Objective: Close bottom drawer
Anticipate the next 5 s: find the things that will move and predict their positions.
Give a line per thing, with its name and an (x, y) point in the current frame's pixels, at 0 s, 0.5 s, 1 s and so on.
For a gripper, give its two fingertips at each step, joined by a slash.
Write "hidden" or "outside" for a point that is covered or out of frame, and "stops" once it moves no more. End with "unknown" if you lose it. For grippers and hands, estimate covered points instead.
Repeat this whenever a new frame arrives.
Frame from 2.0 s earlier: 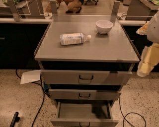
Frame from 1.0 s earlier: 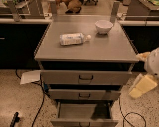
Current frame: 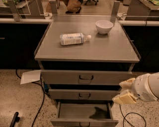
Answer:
white gripper with yellow fingers: (120, 84)/(113, 100) (118, 88)/(115, 94) (117, 91)/(116, 94) (115, 95)/(114, 98) (110, 102)/(110, 104) (107, 107)/(107, 109) (106, 109)/(106, 111) (105, 114)/(105, 116) (105, 119)/(104, 120) (104, 122)/(104, 123) (103, 122)/(103, 124)

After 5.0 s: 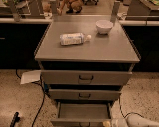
grey drawer with black handle: (84, 114) (84, 114) (84, 114) (84, 113) (84, 113) (84, 111) (84, 110) (84, 109) stops
white gripper with yellow fingers: (103, 122)/(103, 124) (103, 123)/(102, 125) (102, 124)/(102, 126) (101, 123)/(101, 125) (101, 122)/(101, 123) (99, 119)/(99, 121) (97, 117)/(97, 119) (96, 114)/(96, 116) (95, 113)/(95, 115) (96, 114)/(96, 116) (99, 117)/(99, 119)

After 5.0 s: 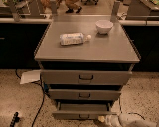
grey drawer with black handle: (84, 108) (84, 108) (84, 108) (84, 108) (84, 108) (84, 106) (84, 104) (84, 103) stops
white gripper with yellow fingers: (99, 117)/(99, 119) (97, 116)/(97, 118) (96, 115)/(96, 117) (95, 115)/(95, 117) (95, 115)/(95, 117) (95, 114)/(95, 116) (95, 113)/(95, 115) (95, 108)/(95, 110) (96, 107)/(96, 109) (96, 108)/(96, 110) (97, 112)/(97, 114)

